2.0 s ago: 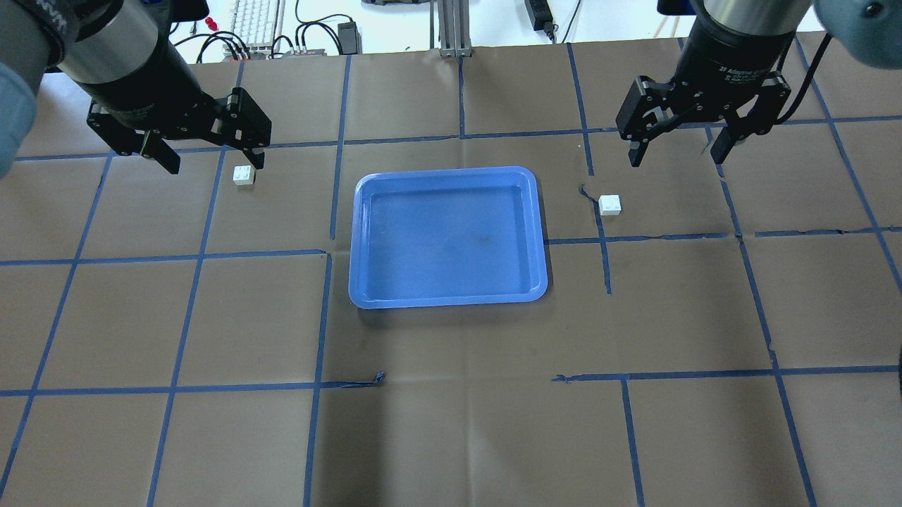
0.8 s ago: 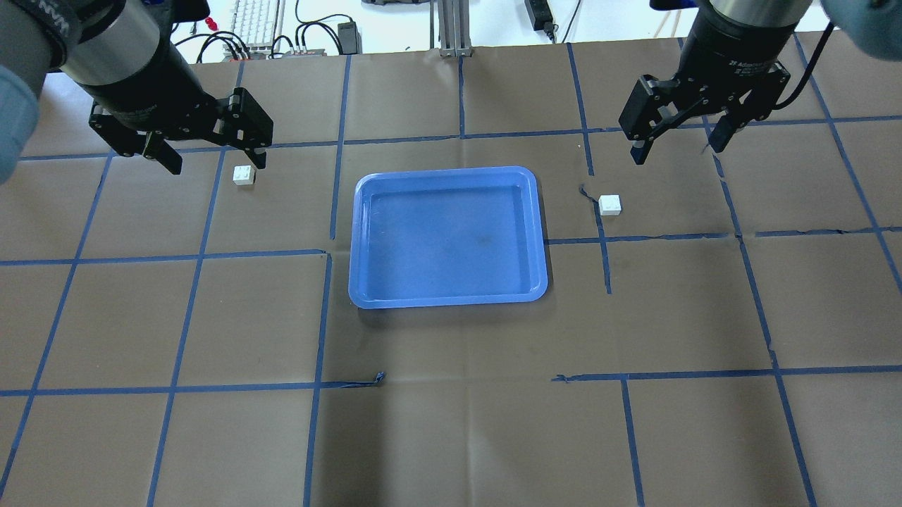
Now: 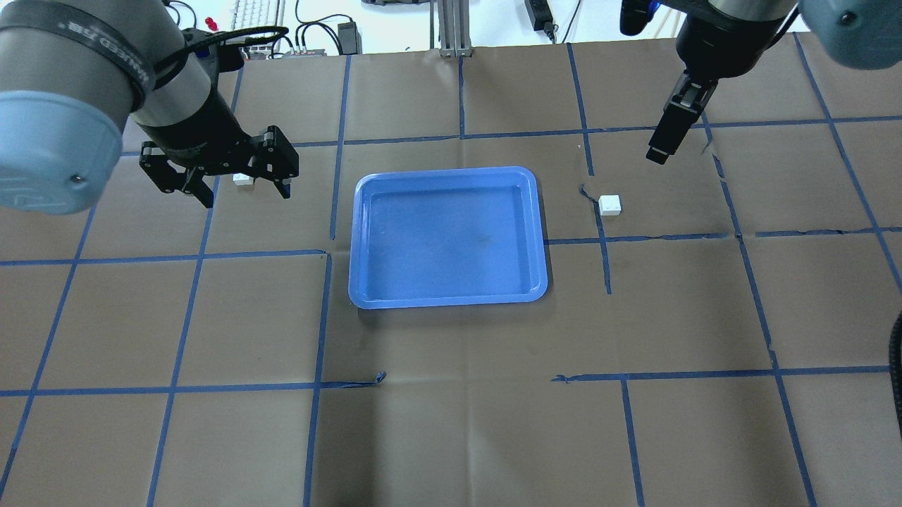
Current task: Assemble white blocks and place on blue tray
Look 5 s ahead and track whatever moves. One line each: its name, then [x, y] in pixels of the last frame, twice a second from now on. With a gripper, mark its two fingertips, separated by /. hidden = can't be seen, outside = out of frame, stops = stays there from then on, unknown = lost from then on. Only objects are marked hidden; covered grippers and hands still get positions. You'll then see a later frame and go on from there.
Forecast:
small white block: [244, 176] hidden [244, 176] [244, 176] [244, 176] [244, 176] [244, 175] [252, 173] [278, 173] [314, 179] hidden
small white block: [609, 204] [609, 204] [609, 204] [609, 204] [609, 204] [609, 204] [609, 204] [609, 204] [609, 204] [611, 199] [616, 182]
robot's left gripper: [213, 202]/[283, 193] [251, 188]/[306, 180] [255, 143]/[305, 143] [221, 130]/[270, 129] [213, 168]/[258, 165] [224, 170]/[267, 169] [226, 175]/[262, 175] [234, 168]/[250, 168] [259, 165]/[276, 169] [342, 179]/[355, 191] [396, 195]/[401, 212]
robot's right gripper: [655, 160]/[682, 112] [686, 152]/[676, 98] [704, 157]/[683, 108] [671, 188]/[653, 143] [652, 209]/[638, 167] [632, 221]/[622, 181] [625, 225]/[616, 185] [623, 222]/[614, 187] [618, 217]/[612, 193] [617, 211]/[613, 195] [623, 191]/[619, 175]

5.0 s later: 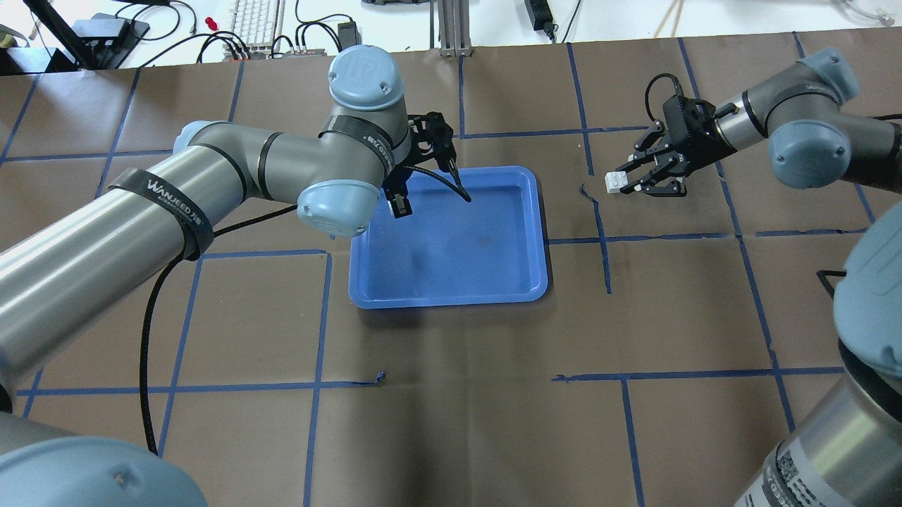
small white block: [616, 182] [620, 172] [615, 183] [612, 185] [598, 189] [552, 195] [485, 200] [465, 221] [464, 230] [458, 235] [456, 238]
robot's left gripper: [396, 195]/[401, 212] [428, 218]/[429, 235] [436, 232]/[437, 249] [440, 221]/[442, 258] [425, 189]/[429, 236] [369, 158]/[381, 210] [306, 153]/[346, 196] [218, 156]/[286, 169] [185, 167]/[263, 163] [181, 171]/[259, 166] [180, 172]/[258, 167]
robot's right gripper: [623, 191]/[619, 175] [627, 184]/[624, 166] [621, 194]/[618, 175] [619, 196]/[616, 177] [610, 201]/[608, 182] [558, 201]/[557, 182] [490, 211]/[491, 193] [471, 231]/[471, 214] [469, 240]/[469, 223] [464, 245]/[464, 229] [462, 247]/[462, 230]

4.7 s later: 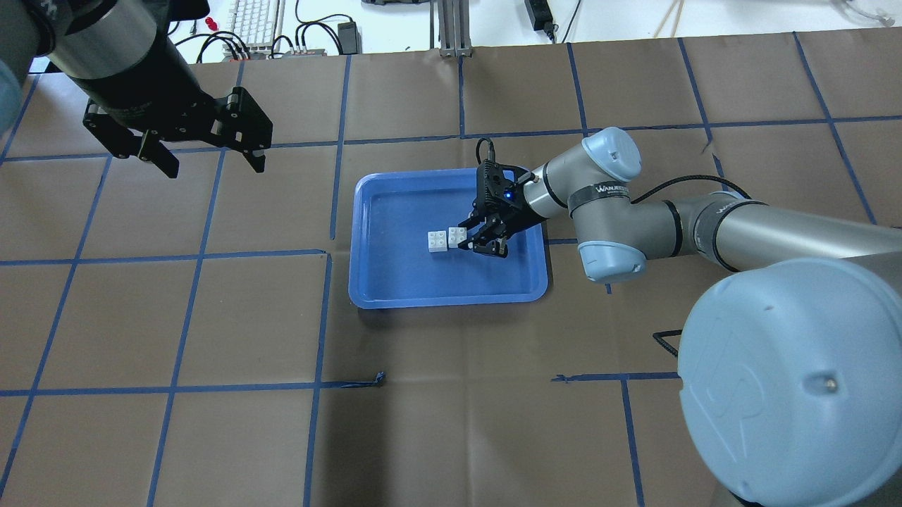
robot's right gripper: [462, 246]/[463, 230] [461, 247]/[462, 231] [461, 248]/[461, 231] [461, 248]/[461, 232] [460, 248]/[461, 232] [460, 248]/[460, 232] [460, 250]/[461, 231] [461, 251]/[461, 228] [460, 249]/[461, 226] [460, 246]/[461, 221] [465, 220]/[472, 180]

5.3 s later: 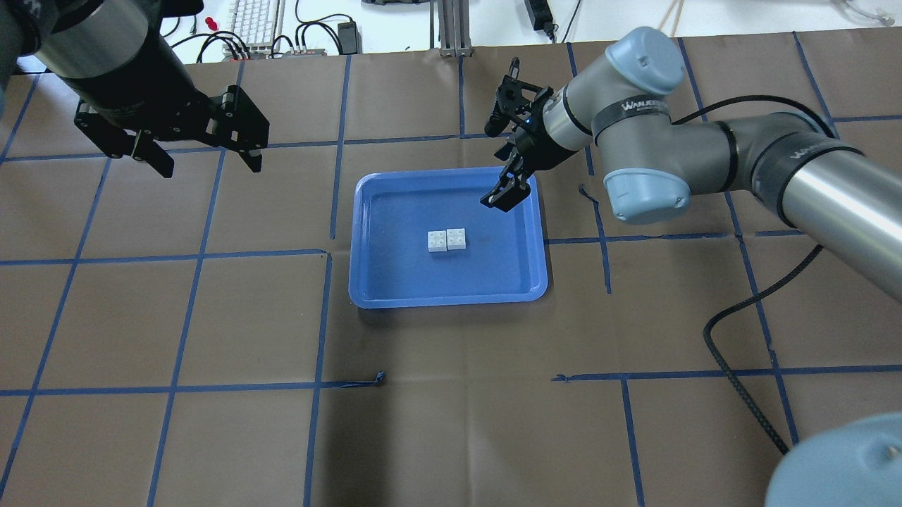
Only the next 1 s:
robot's right gripper: [488, 203]/[502, 161] [565, 182]/[603, 149] [617, 142]/[682, 127]

